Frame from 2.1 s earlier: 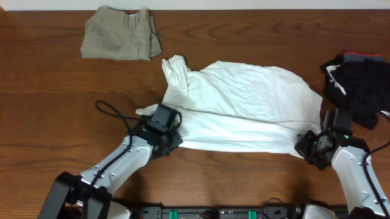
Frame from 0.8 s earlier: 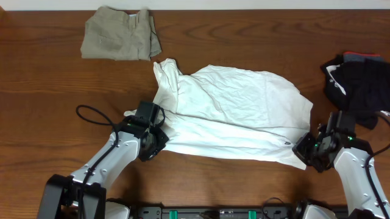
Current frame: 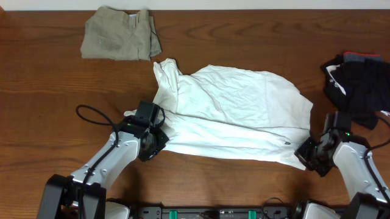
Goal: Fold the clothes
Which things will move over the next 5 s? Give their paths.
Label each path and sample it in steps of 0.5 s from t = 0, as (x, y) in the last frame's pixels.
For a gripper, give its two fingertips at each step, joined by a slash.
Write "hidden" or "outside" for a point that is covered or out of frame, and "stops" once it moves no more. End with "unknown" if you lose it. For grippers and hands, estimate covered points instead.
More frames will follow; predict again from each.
white t-shirt: (227, 116) (227, 116) (225, 118) (222, 122) stops
robot's left gripper: (158, 146)/(160, 145) (159, 147)/(161, 145) (159, 154)/(159, 153) (158, 162)/(159, 161) (169, 160)/(169, 160) (152, 155)/(157, 149) (160, 158)/(166, 152) (161, 157)/(166, 151) (158, 155)/(164, 150) stops
robot's right gripper: (302, 161)/(302, 161) (307, 163)/(308, 164) (315, 162)/(316, 163) (319, 153)/(320, 154) (321, 149)/(322, 150) (300, 145)/(300, 145) (288, 156)/(288, 156) (299, 160)/(300, 161) (302, 158)/(302, 158) stops

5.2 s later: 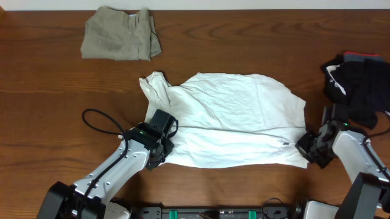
robot's left gripper: (158, 155)/(164, 150) (152, 155)/(159, 148) (147, 150)/(160, 141) (126, 157)/(144, 136) (113, 164)/(123, 139) (140, 152)/(152, 132) (150, 142)/(162, 124) (154, 140)/(163, 126) (141, 131)/(155, 118) (125, 107)/(150, 97) (136, 103)/(159, 100)
robot's right gripper: (304, 154)/(304, 154) (315, 153)/(316, 153) (327, 136)/(327, 136) (252, 106)/(272, 110) (204, 114)/(230, 108) (230, 104)/(259, 108) (242, 110)/(271, 116) stops

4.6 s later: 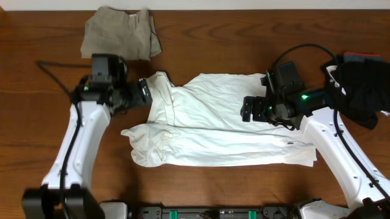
white t-shirt: (223, 122) (223, 122) (223, 122) (223, 122) (223, 122) (223, 122) (221, 121) (213, 119) (205, 118) (198, 118) (196, 117)
robot's left gripper: (125, 99)/(150, 92) (141, 104)/(164, 102) (148, 103)/(171, 105) (145, 106)/(168, 107) (153, 106)/(160, 106) (152, 107)/(153, 107) (141, 106)/(142, 106) (125, 105)/(126, 105) (112, 107)/(112, 107) (99, 105)/(100, 105) (92, 110)/(107, 108)

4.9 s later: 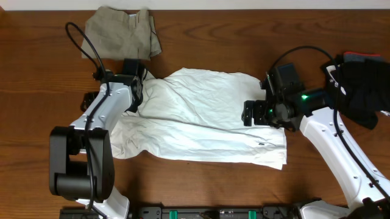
white t-shirt: (196, 117) (196, 117) (196, 117) (196, 117) (195, 117) (194, 117) (196, 117) (199, 116) (201, 116) stops
robot's left gripper: (85, 108)/(103, 106) (119, 108)/(119, 108) (125, 105)/(125, 105) (120, 100)/(121, 100) (123, 105)/(124, 105) (116, 109)/(116, 108) (110, 113)/(111, 113) (103, 114)/(104, 114) (97, 121)/(102, 118) (74, 102)/(88, 90) (102, 138)/(119, 121)
robot's right gripper: (243, 117)/(272, 119) (237, 120)/(247, 120) (233, 124)/(238, 124) (241, 120)/(247, 121) (245, 120)/(250, 121) (254, 121)/(257, 121) (267, 118)/(267, 118) (278, 117)/(278, 117) (277, 116)/(281, 117) (278, 108)/(291, 113) (255, 100)/(277, 107)

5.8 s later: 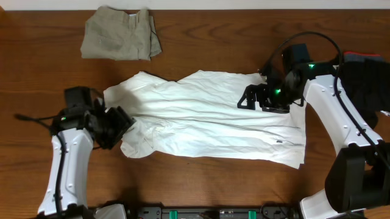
robot's left gripper: (123, 132)/(136, 118) (143, 135)/(154, 119) (144, 126)/(149, 118) (146, 114)/(146, 113) (140, 101)/(146, 94) (129, 135)/(147, 118) (136, 142)/(155, 127) (132, 147)/(152, 132) (121, 151)/(138, 134) (112, 153)/(128, 135) (94, 151)/(111, 133)
robot's right gripper: (238, 106)/(261, 109) (234, 108)/(258, 110) (235, 108)/(258, 110) (235, 108)/(259, 111) (235, 108)/(259, 110) (237, 111)/(261, 114) (234, 127)/(259, 130) (234, 142)/(259, 149) (240, 142)/(264, 152) (244, 139)/(268, 150) (255, 137)/(279, 150)

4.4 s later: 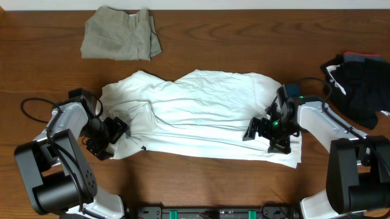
white t-shirt: (202, 116) (206, 117) (214, 117) (216, 117) (216, 117) (214, 118) (208, 121) (201, 125) (196, 127) (190, 129) (190, 129)
robot's left gripper: (112, 153)/(128, 134) (99, 152)/(116, 134) (95, 147)/(109, 130) (129, 143)/(146, 133) (147, 148)/(159, 142) (152, 151)/(153, 150) (136, 155)/(137, 155) (124, 160)/(124, 160) (112, 164)/(113, 164) (107, 165)/(108, 164) (93, 143)/(109, 125)
robot's right gripper: (244, 139)/(268, 151) (251, 138)/(275, 150) (261, 136)/(285, 148) (263, 131)/(288, 142) (262, 131)/(287, 142) (262, 132)/(287, 143) (262, 132)/(287, 143) (265, 132)/(290, 143) (270, 130)/(295, 142) (274, 122)/(300, 134) (285, 80)/(313, 92)

